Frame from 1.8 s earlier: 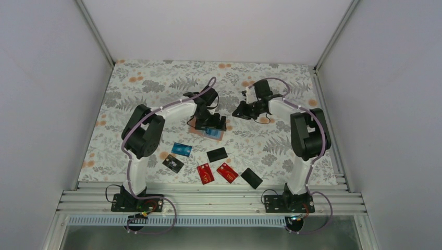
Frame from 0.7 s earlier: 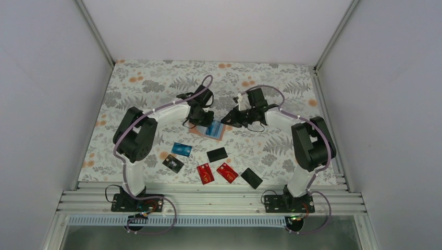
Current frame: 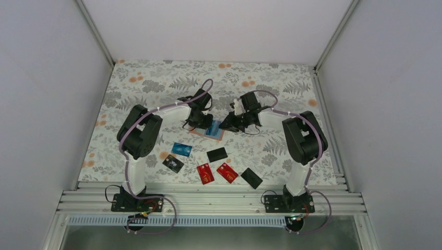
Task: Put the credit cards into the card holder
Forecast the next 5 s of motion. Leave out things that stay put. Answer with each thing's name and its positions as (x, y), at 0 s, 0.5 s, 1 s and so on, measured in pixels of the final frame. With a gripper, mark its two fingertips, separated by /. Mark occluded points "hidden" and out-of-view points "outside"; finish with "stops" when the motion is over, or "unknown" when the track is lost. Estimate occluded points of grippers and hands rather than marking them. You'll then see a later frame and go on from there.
pink card holder with clear sleeves: (208, 129) (208, 129) (208, 129) (208, 129) (208, 129) (209, 129) (212, 127) (214, 125) stops
robot's left gripper: (208, 127)/(208, 127) (208, 127)/(208, 127) (208, 127)/(208, 127) (208, 127)/(208, 127) (208, 127)/(208, 127) (208, 127)/(209, 127) (213, 130)/(213, 130) (207, 129)/(208, 129) (195, 127)/(196, 127) stops
robot's right gripper: (219, 127)/(221, 128) (217, 128)/(220, 130) (217, 129)/(220, 130) (216, 128)/(220, 130) (215, 127)/(218, 128) (215, 125)/(215, 125) (219, 122)/(219, 122) (220, 120)/(221, 120) (220, 119)/(221, 119) (218, 118)/(221, 118) (209, 117)/(214, 117)

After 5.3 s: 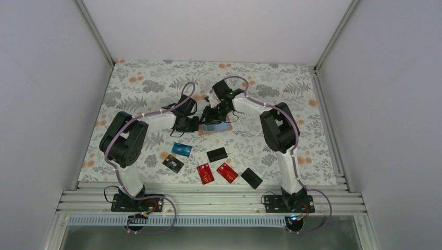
robot's left gripper: (195, 128)/(196, 128) (194, 129)/(194, 129) (191, 125)/(195, 125) (192, 147)/(199, 147) (196, 173)/(208, 174) (191, 181)/(204, 180) (195, 185)/(207, 182) (195, 187)/(205, 184) (200, 186)/(206, 183) (203, 181)/(205, 181) (204, 174)/(204, 174)
robot's right gripper: (200, 123)/(205, 124) (196, 122)/(201, 123) (203, 122)/(209, 122) (218, 140)/(224, 140) (218, 162)/(225, 162) (208, 167)/(213, 166) (204, 171)/(208, 170) (203, 172)/(207, 171) (203, 173)/(207, 172) (203, 173)/(208, 172) (206, 168)/(211, 167)

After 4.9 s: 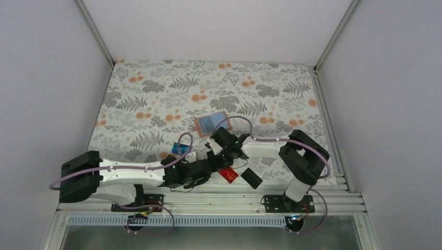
red credit card: hidden (197, 128) (210, 112) (223, 96) (225, 97) (223, 99) (222, 100) (222, 101) (221, 101) (219, 101) (215, 108)
robot's left gripper: (204, 176)/(204, 176) (202, 143)/(202, 143) (210, 108)/(210, 108) (221, 106)/(221, 106) (221, 106)/(223, 106) (214, 100)/(218, 101) (216, 100)/(218, 101) (217, 101)/(217, 101) (217, 103)/(218, 103) (217, 103)/(218, 103) (214, 109)/(214, 109)
robot's right gripper: (206, 171)/(211, 170) (217, 121)/(224, 121) (231, 104)/(234, 104) (229, 103)/(230, 102) (227, 101)/(227, 100) (226, 102)/(226, 102) (225, 104)/(225, 104) (224, 104)/(224, 104) (223, 104)/(223, 103) (223, 104)/(223, 104) (221, 104)/(228, 105)

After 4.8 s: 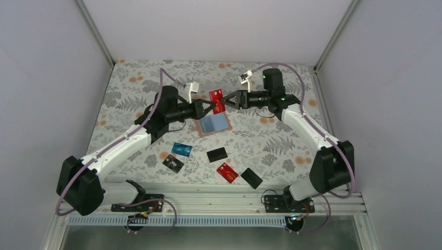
red credit card: (217, 102) (212, 116) (210, 121) (209, 123) (209, 124) (208, 123) (206, 120) (206, 122) (207, 124) stops
robot's left gripper: (215, 104)/(215, 104) (209, 121)/(209, 121) (208, 123)/(208, 123) (208, 124)/(208, 124) (207, 124)/(208, 124) (206, 123)/(206, 123) (206, 122)/(206, 121) (205, 123)/(205, 123) (207, 125)/(207, 125) stops
robot's right gripper: (221, 101)/(226, 100) (222, 113)/(230, 116) (221, 114)/(228, 116) (221, 117)/(227, 118) stops

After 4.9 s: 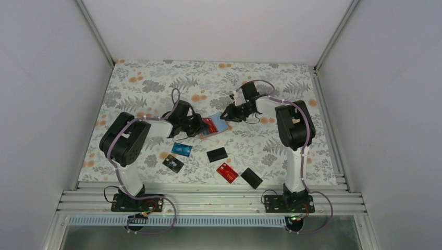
red credit card: (209, 125) (211, 125) (213, 124) (215, 125) (217, 125) stops
robot's left gripper: (209, 127)/(209, 127) (209, 127)/(209, 127) (211, 126)/(211, 126) (215, 126)/(215, 125) (217, 127)/(217, 126) (214, 130)/(219, 127) (209, 131)/(219, 125) (204, 127)/(213, 124) (209, 125)/(210, 125) (211, 129)/(211, 129) (212, 129)/(212, 129)
robot's right gripper: (221, 118)/(225, 120) (221, 118)/(225, 120) (221, 119)/(225, 120) (221, 119)/(225, 120) (221, 120)/(226, 122) (221, 123)/(226, 124) (222, 125)/(227, 126) (222, 120)/(230, 121) (220, 123)/(226, 124) (220, 126)/(226, 127) (220, 127)/(226, 129)

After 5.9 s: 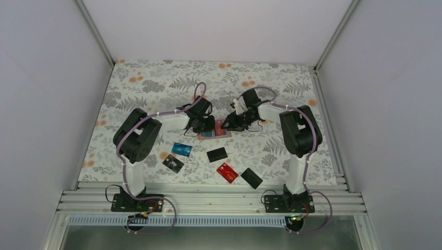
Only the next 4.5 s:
red credit card: (220, 128) (220, 127) (220, 127) (220, 128) (220, 128) (220, 127) (217, 127) (212, 128) stops
robot's left gripper: (213, 129)/(213, 128) (214, 128)/(214, 128) (214, 128)/(214, 128) (214, 128)/(214, 128) (214, 128)/(214, 128) (214, 128)/(214, 128) (214, 129)/(214, 129) (208, 123)/(208, 123) (189, 127)/(190, 127) (191, 142)/(193, 141)
robot's right gripper: (221, 128)/(227, 129) (221, 128)/(227, 130) (222, 129)/(227, 131) (222, 129)/(227, 130) (220, 129)/(226, 130) (220, 127)/(226, 127) (215, 125)/(221, 126) (209, 124)/(214, 125) (200, 126)/(206, 127) (212, 132)/(218, 132)

